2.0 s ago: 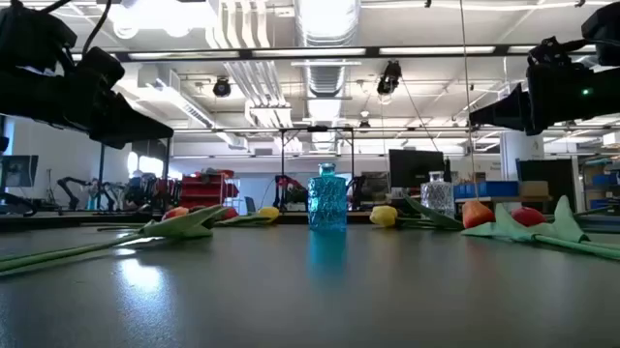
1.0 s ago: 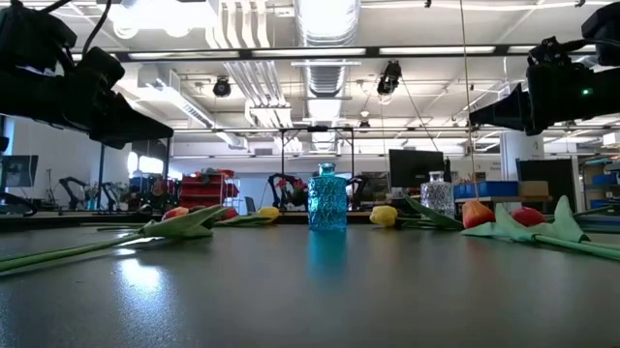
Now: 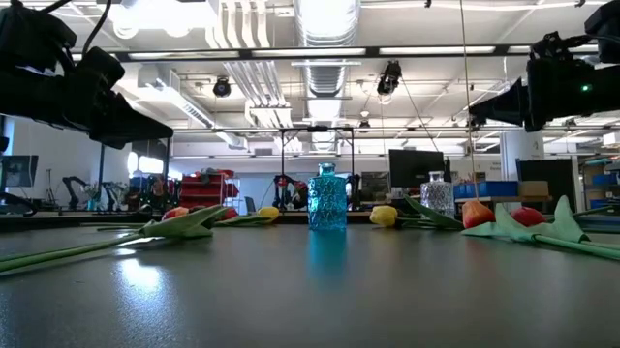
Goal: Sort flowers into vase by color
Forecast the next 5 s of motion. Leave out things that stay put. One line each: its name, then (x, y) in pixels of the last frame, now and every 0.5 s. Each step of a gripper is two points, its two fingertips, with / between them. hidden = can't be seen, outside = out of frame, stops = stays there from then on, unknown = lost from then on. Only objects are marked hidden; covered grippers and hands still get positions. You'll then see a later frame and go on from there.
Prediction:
green tulip with thin stem: (436, 219) (436, 219) (436, 219) (436, 219) (436, 219) (436, 219) (434, 214) (436, 218) (436, 214) (434, 150) (403, 81)
right gripper: (469, 109)/(471, 117) (455, 128)/(457, 135) (441, 146)/(443, 152) (420, 178)/(422, 182) (413, 202)/(411, 203) (410, 214)/(406, 214) (415, 208)/(412, 207) (425, 217)/(415, 215) (424, 212)/(419, 211) (411, 136)/(412, 137) (385, 54)/(387, 56)

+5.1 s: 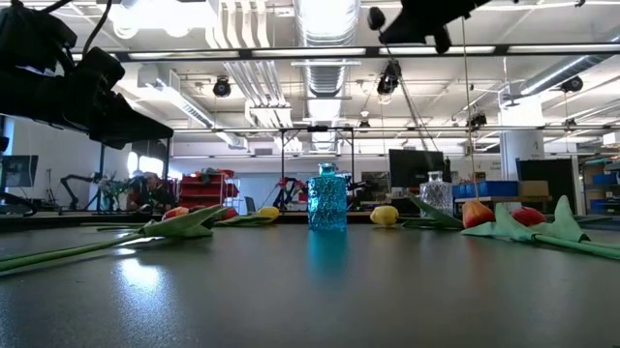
green tulip with thin stem: (395, 68) (340, 63) (330, 63) (323, 89) (315, 103) (322, 111) (331, 103) (340, 89) (356, 90) (349, 101) (343, 108)
blue glass vase: (327, 200) (327, 200) (327, 200) (327, 200) (327, 200) (344, 199) (355, 199) stops
right gripper: (379, 38)/(382, 41) (333, 27)/(335, 30) (327, 20)/(329, 23) (317, 54)/(319, 57) (308, 75)/(310, 78) (310, 85)/(312, 88) (318, 75)/(320, 78) (332, 58)/(334, 60) (353, 59)/(355, 62) (346, 71)/(349, 74) (344, 72)/(351, 76)

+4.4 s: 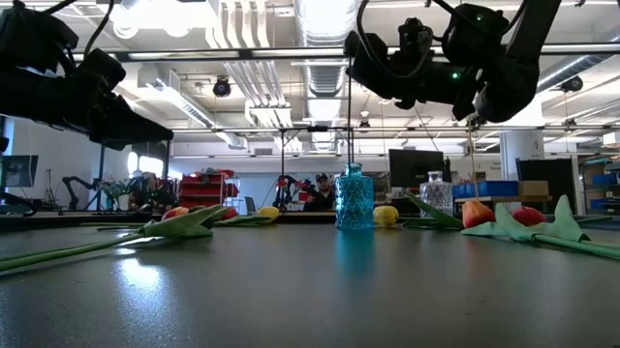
green tulip with thin stem: (350, 100) (344, 107) (339, 114) (337, 115) (336, 115) (335, 115) (325, 116) (317, 117) (314, 119) (310, 120) (309, 121)
blue glass vase: (355, 199) (355, 199) (355, 199) (355, 199) (355, 199) (355, 199) (344, 199) (336, 199) (330, 200) (324, 200) (323, 200)
red tulip: (199, 219) (199, 219) (199, 219) (199, 219) (199, 219) (199, 219) (199, 219) (199, 219) (199, 219) (199, 219) (200, 191)
left gripper: (173, 134)/(170, 132) (173, 135)/(170, 133) (173, 135)/(170, 133) (177, 124)/(174, 122) (181, 110)/(178, 108) (189, 124)/(186, 123) (187, 149)/(187, 146) (190, 171)/(193, 169) (198, 194)/(202, 192) (207, 217)/(211, 215) (210, 189)/(213, 187)
right gripper: (347, 71)/(349, 73) (344, 72)/(350, 76) (342, 73)/(352, 78) (360, 96)/(372, 100) (384, 125)/(396, 127) (382, 175)/(393, 177) (362, 206)/(372, 208) (349, 213)/(359, 215) (342, 211)/(351, 213) (335, 208)/(343, 210) (335, 184)/(342, 186)

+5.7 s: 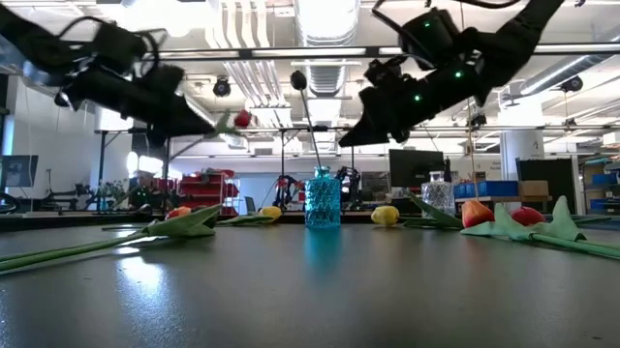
red tulip: (201, 140) (198, 86) (208, 53) (239, 53) (265, 56) (282, 58) (278, 59) (277, 60) (279, 61) (280, 59) (293, 61)
left gripper: (213, 131)/(214, 130) (209, 70)/(208, 69) (219, 27)/(217, 26) (250, 25)/(248, 23) (273, 31)/(271, 29) (289, 36)/(287, 34) (288, 38)/(286, 36) (288, 39)/(286, 37) (288, 40)/(286, 38) (288, 40)/(286, 38) (283, 58)/(283, 61)
right gripper: (339, 143)/(345, 145) (336, 130)/(341, 133) (335, 117)/(340, 121) (329, 96)/(332, 101) (314, 67)/(317, 77) (300, 41)/(303, 58) (291, 45)/(292, 61) (284, 50)/(286, 67) (282, 49)/(285, 67) (281, 49)/(281, 59) (290, 60)/(292, 64)

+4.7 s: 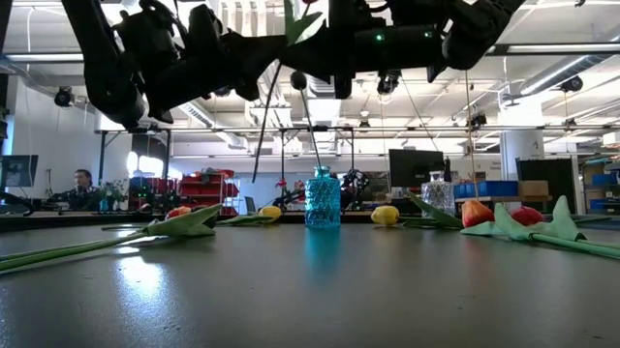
red tulip: (282, 58) (300, 63) (324, 66) (325, 69) (326, 71) (321, 81) (303, 102) (288, 120) (287, 119) stops
left gripper: (288, 40)/(286, 38) (280, 70)/(281, 77) (271, 82)/(273, 91) (271, 82)/(273, 91) (271, 82)/(273, 91) (271, 82)/(273, 91) (271, 82)/(273, 91) (267, 88)/(269, 96) (246, 114)/(249, 117) (224, 139)/(228, 139) (202, 168)/(209, 163)
right gripper: (279, 55)/(280, 60) (297, 63)/(299, 67) (320, 65)/(322, 69) (321, 67)/(323, 71) (323, 69)/(325, 73) (318, 78)/(320, 82) (301, 97)/(305, 100) (302, 104)/(312, 108) (322, 111)/(331, 114) (343, 118)/(351, 121) (359, 123)/(366, 125)

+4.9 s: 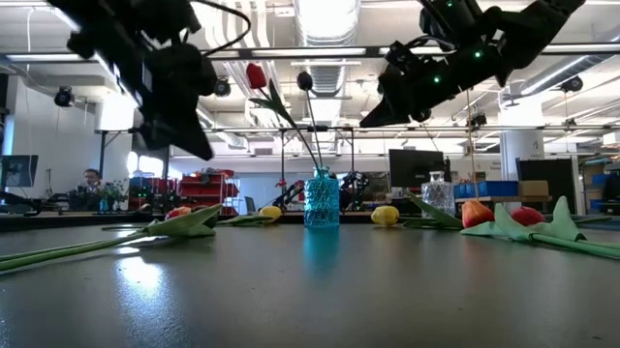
green tulip with leaves: (134, 237) (134, 237) (134, 237) (153, 228) (208, 170) (264, 107) (296, 73) (306, 61) (309, 58) (316, 56) (323, 59)
left gripper: (207, 159)/(212, 156) (181, 203)/(197, 194) (180, 224)/(169, 220) (181, 229)/(170, 227) (229, 163)/(228, 159) (280, 89)/(280, 85) (301, 43)/(299, 40) (308, 23)/(306, 22) (310, 20)/(308, 19) (309, 26)/(307, 27) (303, 44)/(302, 56)
right gripper: (359, 124)/(366, 126) (357, 122)/(364, 125) (357, 122)/(364, 125) (357, 123)/(364, 125) (361, 119)/(367, 121) (355, 97)/(359, 100) (329, 64)/(332, 72) (309, 43)/(312, 54) (301, 34)/(304, 44) (309, 39)/(311, 43) (318, 48)/(320, 52)

